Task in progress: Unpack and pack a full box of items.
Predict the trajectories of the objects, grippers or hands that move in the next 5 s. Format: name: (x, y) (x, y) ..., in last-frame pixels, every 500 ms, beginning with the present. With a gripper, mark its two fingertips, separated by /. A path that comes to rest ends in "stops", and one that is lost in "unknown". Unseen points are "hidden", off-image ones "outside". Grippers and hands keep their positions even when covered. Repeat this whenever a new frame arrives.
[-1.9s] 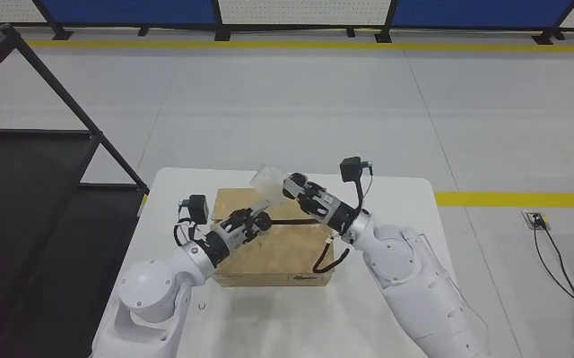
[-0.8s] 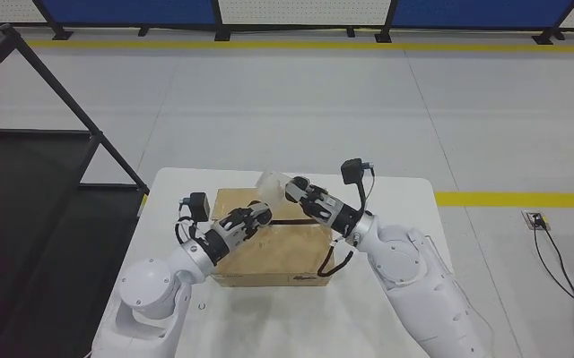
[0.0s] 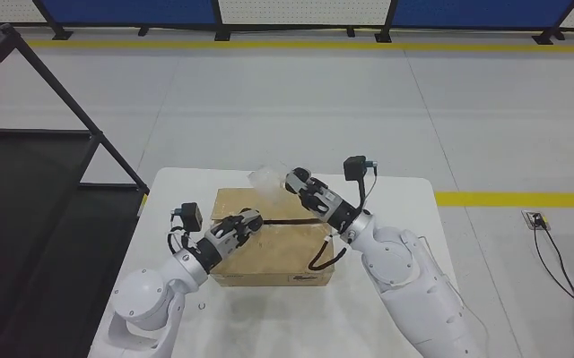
clear tape strip: (268, 183) (274, 181) (270, 186) (271, 189) (266, 196) (265, 195) (260, 193) (254, 191) (250, 190) (249, 187) (244, 188)
robot's left gripper: (258, 212)/(258, 211) (246, 208)/(246, 208) (239, 197)/(239, 196) (244, 206)/(240, 192) (251, 202)/(246, 190) (251, 196)/(251, 196) (240, 201)/(239, 201) (220, 201)/(220, 201) (209, 204)/(209, 203) (199, 207)/(199, 207) (199, 212)/(193, 209)
robot's right gripper: (286, 175)/(286, 175) (286, 174)/(287, 174) (282, 179)/(282, 179) (282, 185)/(282, 185) (278, 190)/(278, 190) (280, 190)/(280, 190) (285, 183)/(286, 183) (291, 180)/(291, 179) (296, 178)/(296, 177) (304, 174)/(304, 174) (305, 173)/(305, 173)

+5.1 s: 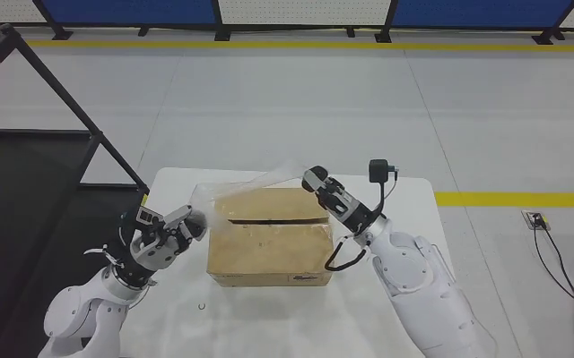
clear tape strip: (243, 189) (266, 182) (290, 175) (278, 176) (266, 178) (260, 179) (259, 179) (258, 179) (261, 179) (261, 181) (257, 186)
robot's left gripper: (206, 216)/(187, 205) (209, 229)/(160, 203) (196, 233)/(152, 207) (194, 241)/(192, 217) (227, 239)/(209, 209) (252, 231)/(227, 196) (249, 231)/(220, 198) (253, 235)/(228, 202) (250, 218)/(243, 208) (238, 210)/(237, 210) (207, 202)/(206, 201)
robot's right gripper: (304, 172)/(304, 172) (307, 163)/(307, 163) (305, 158)/(305, 158) (295, 157)/(295, 157) (290, 159)/(290, 159) (279, 163)/(280, 163) (281, 161)/(282, 161) (281, 161)/(282, 161) (282, 162)/(282, 162) (290, 161)/(290, 160) (301, 165)/(301, 164)

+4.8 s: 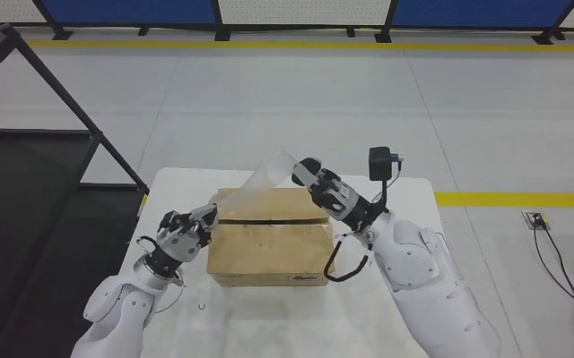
clear tape strip: (257, 184) (257, 189) (255, 191) (246, 184) (248, 185) (242, 176) (253, 176) (278, 185) (283, 193) (286, 195) (291, 198)
robot's left gripper: (217, 204)/(217, 204) (206, 202)/(206, 201) (196, 195)/(195, 195) (175, 192)/(174, 192) (176, 193)/(175, 192) (194, 205)/(155, 186) (200, 214)/(146, 186) (220, 238)/(168, 194) (243, 275)/(204, 218) (247, 274)/(212, 224) (244, 278)/(208, 231)
robot's right gripper: (294, 166)/(294, 166) (305, 163)/(305, 163) (300, 171)/(300, 171) (308, 163)/(308, 162) (309, 166)/(309, 165) (308, 162)/(308, 161) (315, 148)/(315, 148) (315, 142)/(316, 142) (314, 134)/(315, 134) (322, 136)/(322, 136) (325, 136)/(326, 136)

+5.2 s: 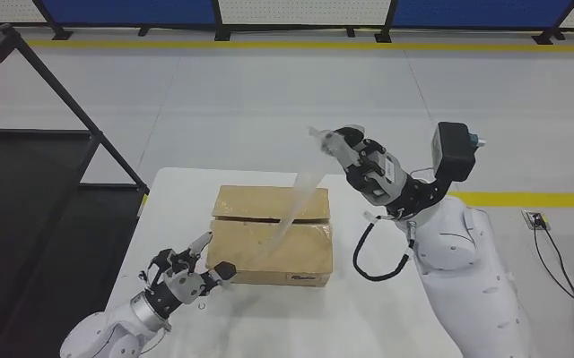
clear tape strip: (293, 200) (291, 200) (288, 200) (285, 198) (277, 193) (267, 184) (268, 202) (262, 203) (253, 205) stops
robot's left gripper: (234, 271)/(206, 232) (248, 267)/(236, 242) (250, 255)/(250, 255) (224, 237)/(224, 237) (210, 223)/(210, 223) (206, 218)/(205, 218) (199, 216)/(199, 215) (195, 215)/(194, 215) (187, 214)/(187, 214) (198, 210)/(198, 210) (196, 211)/(195, 211)
robot's right gripper: (326, 136)/(326, 136) (317, 140)/(317, 139) (315, 139)/(315, 139) (338, 136)/(339, 135) (339, 138)/(339, 138) (335, 143)/(335, 142) (311, 153)/(311, 152) (306, 156)/(306, 156) (292, 170)/(293, 170) stops

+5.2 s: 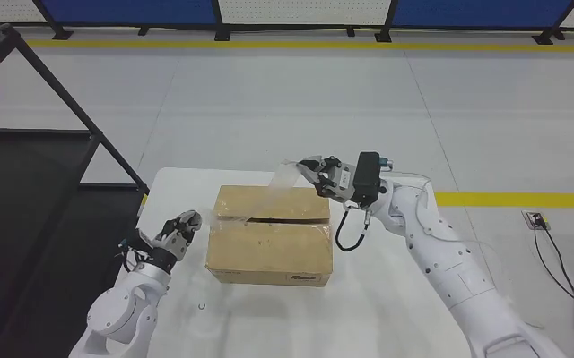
clear tape strip: (257, 202) (257, 202) (259, 200) (261, 197) (262, 195) (263, 196) (264, 197) (265, 201) (267, 204) (268, 208) (270, 212)
robot's left gripper: (194, 211)/(193, 211) (196, 207)/(196, 206) (198, 212)/(198, 212) (198, 214)/(198, 214) (198, 217)/(197, 216) (202, 227)/(194, 209) (200, 229)/(188, 206) (184, 227)/(154, 196) (202, 206)/(184, 188) (214, 202)/(213, 201) (218, 208)/(218, 207)
robot's right gripper: (296, 166)/(296, 165) (301, 166)/(301, 166) (303, 169)/(303, 169) (309, 163)/(309, 163) (311, 164)/(311, 164) (316, 165)/(317, 165) (320, 170)/(321, 170) (321, 173)/(321, 173) (320, 175)/(321, 174) (320, 177)/(320, 176) (318, 184)/(318, 184)

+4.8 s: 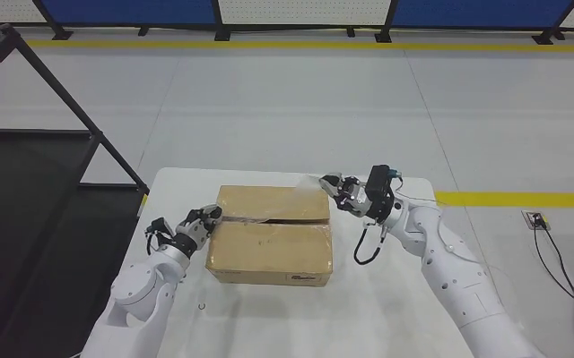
robot's right gripper: (318, 181)/(318, 180) (315, 188)/(315, 187) (316, 188)/(317, 187) (312, 202)/(320, 184) (316, 204)/(325, 183) (319, 211)/(333, 179) (324, 218)/(342, 177) (329, 206)/(350, 163) (312, 205)/(333, 164) (308, 192)/(332, 162) (304, 187)/(327, 164)

